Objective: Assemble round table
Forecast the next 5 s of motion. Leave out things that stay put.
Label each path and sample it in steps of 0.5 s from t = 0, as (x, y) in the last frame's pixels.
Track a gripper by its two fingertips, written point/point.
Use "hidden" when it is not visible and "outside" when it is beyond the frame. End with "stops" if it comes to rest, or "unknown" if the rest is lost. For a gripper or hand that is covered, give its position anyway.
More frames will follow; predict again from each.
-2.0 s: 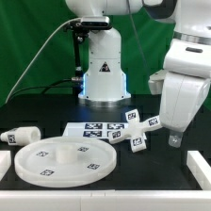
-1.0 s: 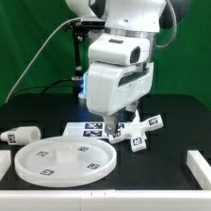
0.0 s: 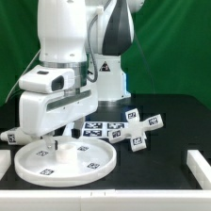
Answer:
white round tabletop: (66, 161) (65, 162) (65, 162) (78, 166) (106, 172) (128, 173) (139, 173) (141, 173) stops
gripper: (53, 150)/(73, 140) (52, 164)/(72, 152) (57, 162)/(69, 155) (69, 167)/(81, 159) (95, 174)/(106, 166) (118, 177)/(130, 168) (133, 176)/(145, 168) (130, 179)/(148, 166) (97, 128)/(116, 120) (96, 120)/(115, 114) (49, 134)/(68, 128)

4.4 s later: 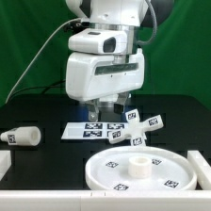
gripper: (97, 119)/(116, 113) (57, 133)/(74, 127) (47, 134)/(65, 128) (36, 132)/(54, 126) (38, 136)/(58, 129) (56, 139)/(76, 131) (32, 130)/(53, 122) (35, 135)/(55, 125) (14, 135)/(34, 128) (14, 138)/(34, 130) (17, 141)/(38, 133)

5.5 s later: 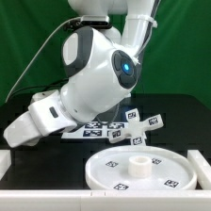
white cylindrical table leg: (22, 136) (34, 132) (51, 122) (77, 112) (111, 105) (112, 107) (113, 111) (131, 113) (128, 119) (144, 124) (136, 128)
gripper: (18, 143)/(38, 136) (23, 142)/(36, 137) (61, 119)/(76, 117) (57, 115)/(73, 114) (114, 105)/(134, 102) (104, 97)/(126, 96) (103, 93)/(126, 96) (122, 93)/(145, 97) (111, 102)/(135, 102) (133, 110)/(157, 109) (125, 115)/(148, 115)

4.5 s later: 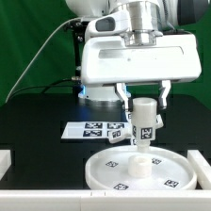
white round tabletop: (141, 173) (141, 173) (141, 173) (140, 172) (139, 172) (138, 172) (138, 172) (137, 173) (135, 173) (135, 173) (138, 173)
white cylindrical table leg: (144, 124) (136, 128) (138, 132) (141, 137) (141, 140) (140, 141) (143, 141) (143, 140) (140, 139) (138, 140) (137, 140)
gripper: (133, 110)/(157, 109) (125, 115)/(148, 115) (128, 119)/(151, 119) (131, 123)/(154, 122) (131, 127)/(154, 127) (130, 127)/(153, 127) (127, 125)/(163, 124) (128, 127)/(164, 121) (122, 131)/(157, 125) (119, 132)/(155, 126) (125, 130)/(149, 128)

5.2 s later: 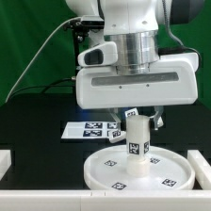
gripper: (126, 130)/(150, 129) (128, 131)/(144, 133) (125, 130)/(153, 134) (121, 133)/(159, 132) (121, 138)/(156, 132) (128, 136)/(151, 134) (129, 135)/(148, 138) (131, 135)/(146, 138) (126, 135)/(162, 136) (126, 140)/(161, 135) (130, 139)/(153, 136)

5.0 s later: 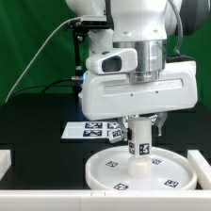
gripper: (130, 139)/(153, 136) (130, 139)/(153, 139) (131, 137)/(145, 141) (129, 135)/(158, 138) (124, 138)/(161, 137) (124, 140)/(155, 136) (129, 140)/(152, 139) (130, 138)/(149, 141) (133, 137)/(147, 142) (128, 137)/(163, 139) (123, 140)/(159, 137)

